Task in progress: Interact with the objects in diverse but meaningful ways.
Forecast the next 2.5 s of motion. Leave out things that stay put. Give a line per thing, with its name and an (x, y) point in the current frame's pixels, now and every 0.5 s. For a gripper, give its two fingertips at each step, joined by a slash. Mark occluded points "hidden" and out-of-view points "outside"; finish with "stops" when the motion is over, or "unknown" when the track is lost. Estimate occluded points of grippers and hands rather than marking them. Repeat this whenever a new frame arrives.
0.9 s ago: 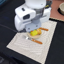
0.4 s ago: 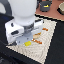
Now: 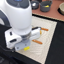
yellow toy cake with strawberry: (26, 47) (27, 48) (28, 48) stops
gripper: (23, 45)/(27, 43) (24, 46)/(28, 44) (23, 46)/(30, 43) (24, 46)/(35, 41) (26, 42)/(37, 37) (26, 43)/(37, 37)

